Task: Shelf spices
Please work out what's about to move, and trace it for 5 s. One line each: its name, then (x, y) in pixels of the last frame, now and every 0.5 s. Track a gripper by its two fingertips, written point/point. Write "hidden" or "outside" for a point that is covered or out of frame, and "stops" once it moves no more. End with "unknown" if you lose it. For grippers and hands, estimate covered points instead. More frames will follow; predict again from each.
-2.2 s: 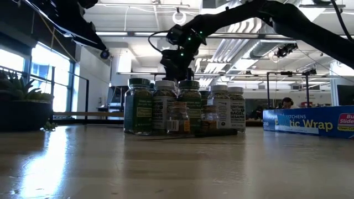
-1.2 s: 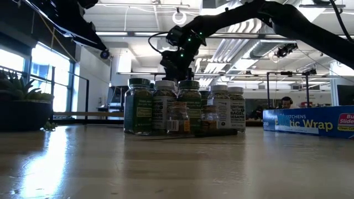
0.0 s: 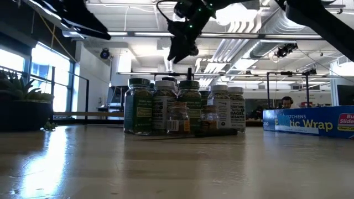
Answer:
robot's left gripper: (113, 39)/(110, 33) (133, 73)/(138, 70) (143, 92)/(149, 91) (154, 102)/(160, 101) (158, 101)/(163, 100) (160, 99)/(165, 98) (153, 94)/(158, 93) stops
robot's right gripper: (167, 60)/(172, 63) (176, 75)/(178, 73) (177, 81)/(179, 78) (176, 81)/(178, 78) (178, 81)/(179, 77) (177, 85)/(177, 81) (181, 84)/(181, 79) (178, 79)/(179, 75) (176, 82)/(177, 78) (177, 85)/(178, 81) (174, 85)/(175, 81)

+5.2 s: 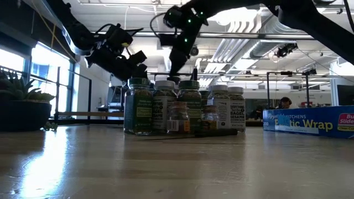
robot's left gripper: (154, 94)/(158, 93) (154, 94)/(157, 93) (154, 94)/(157, 93) (153, 95)/(157, 94) (160, 101)/(164, 100) (161, 100)/(164, 100) (154, 80)/(156, 79) (152, 82)/(155, 81) (152, 82)/(155, 81) (143, 33)/(142, 29) outside
robot's right gripper: (170, 77)/(172, 73) (174, 85)/(177, 81) (175, 85)/(178, 81) (176, 78)/(178, 73) (174, 58)/(175, 57) (186, 56)/(186, 55) (167, 67)/(168, 71) (170, 79)/(172, 80) (170, 76)/(172, 78) (176, 32)/(178, 37) (186, 37)/(188, 38)

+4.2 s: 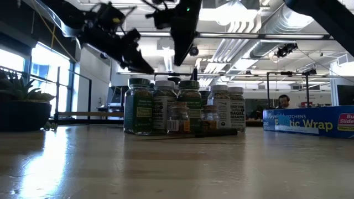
green-lidded herb jar: (189, 107) (189, 107) (189, 107) (189, 107) (189, 107) (189, 107) (173, 90) (153, 69) (133, 49) (123, 46) (126, 47)
green oregano jar: (138, 107) (138, 107) (138, 107) (138, 107) (138, 107) (138, 107) (132, 106) (125, 106) (118, 105) stops
robot's left gripper: (152, 71)/(154, 70) outside outside outside outside outside outside outside (100, 17)/(98, 10) (102, 56)/(106, 54) (110, 60)/(114, 58)
robot's right gripper: (176, 64)/(177, 65) (171, 18)/(173, 24) (191, 59)/(193, 58) (186, 70)/(185, 72) (188, 83)/(184, 86) (192, 100)/(186, 100) (192, 72)/(189, 74) (148, 31)/(152, 33) (135, 45)/(137, 47) (127, 38)/(129, 41) (126, 36)/(127, 39)

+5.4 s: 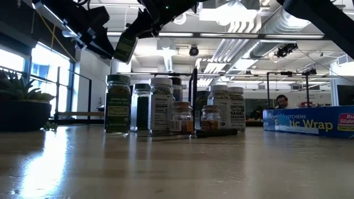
green-lidded herb jar: (127, 44) (125, 41) (122, 56) (120, 87) (123, 94) stops
robot's left gripper: (114, 58)/(117, 56) (118, 54)/(121, 52) (99, 33)/(102, 30) (90, 21)/(92, 16) stops
robot's right gripper: (123, 32)/(125, 35) (121, 29)/(124, 32) (116, 40)/(119, 44) (117, 74)/(122, 76) (116, 82)/(120, 83) (119, 84)/(124, 86) (119, 85)/(124, 85) (122, 88)/(127, 88) (120, 87)/(124, 85) stops

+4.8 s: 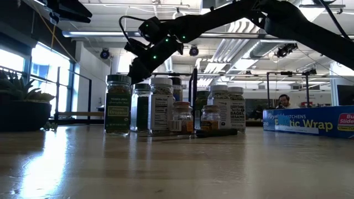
green oregano jar: (118, 105) (118, 105) (118, 105) (118, 105) (118, 105) (118, 105) (118, 105) (118, 105) (120, 71) (122, 28) (126, 28)
robot's left gripper: (92, 22)/(94, 18) (92, 22)/(94, 18) (92, 22)/(94, 18) (92, 22)/(94, 18) (92, 23)/(93, 18) (93, 19)/(93, 13) (93, 15)/(92, 8) (92, 16)/(91, 9) (93, 15)/(91, 9) (99, 36)/(99, 32) (112, 47)/(114, 45)
robot's right gripper: (120, 86)/(122, 83) (119, 84)/(121, 83) (120, 82)/(122, 82) (119, 82)/(123, 82) (116, 61)/(121, 61) (115, 18)/(115, 26) (107, 62)/(109, 65) (115, 90)/(115, 90) (116, 82)/(117, 82) (122, 16)/(126, 19) (118, 4)/(120, 8)

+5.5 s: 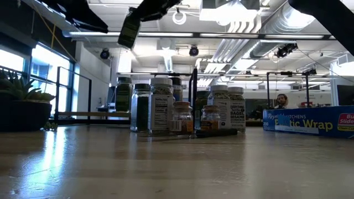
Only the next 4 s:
green oregano jar: (130, 29) (130, 21) (140, 32) (135, 77) (135, 90) (137, 96) stops
robot's left gripper: (110, 33)/(109, 30) (121, 36)/(120, 33) (109, 22)/(109, 18) stops
robot's right gripper: (130, 16)/(131, 19) (122, 1)/(123, 5) (135, 22)/(138, 25) (130, 65)/(134, 67) (126, 75)/(129, 78) (127, 80)/(129, 82) (125, 80)/(129, 82) (125, 69)/(129, 72) (137, 81)/(142, 80)

